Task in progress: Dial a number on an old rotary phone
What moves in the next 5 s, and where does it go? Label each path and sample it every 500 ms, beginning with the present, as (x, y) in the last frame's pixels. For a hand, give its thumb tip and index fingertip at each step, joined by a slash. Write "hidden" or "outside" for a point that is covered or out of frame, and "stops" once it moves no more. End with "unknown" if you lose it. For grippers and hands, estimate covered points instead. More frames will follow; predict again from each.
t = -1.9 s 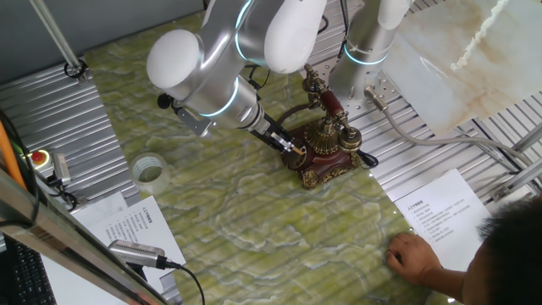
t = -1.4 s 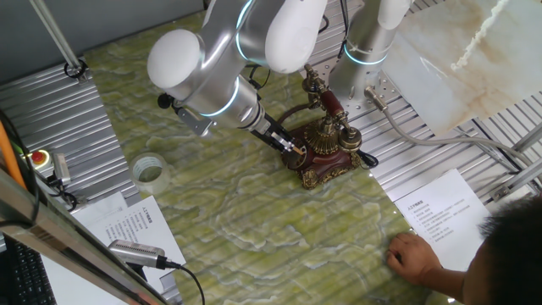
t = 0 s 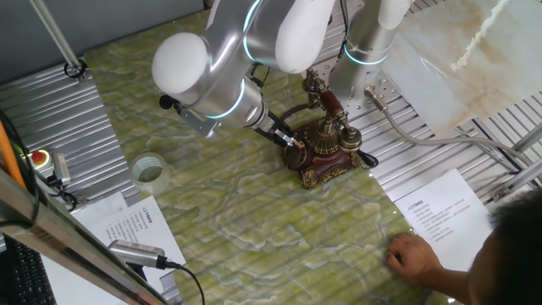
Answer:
human hand: (390, 253)/(393, 240) (390, 253)/(393, 240) (390, 253)/(393, 240) (390, 253)/(393, 240) (391, 253)/(393, 240) (427, 233)/(425, 217) outside outside (395, 263)/(398, 250) (395, 264)/(397, 252) (393, 267)/(396, 255)

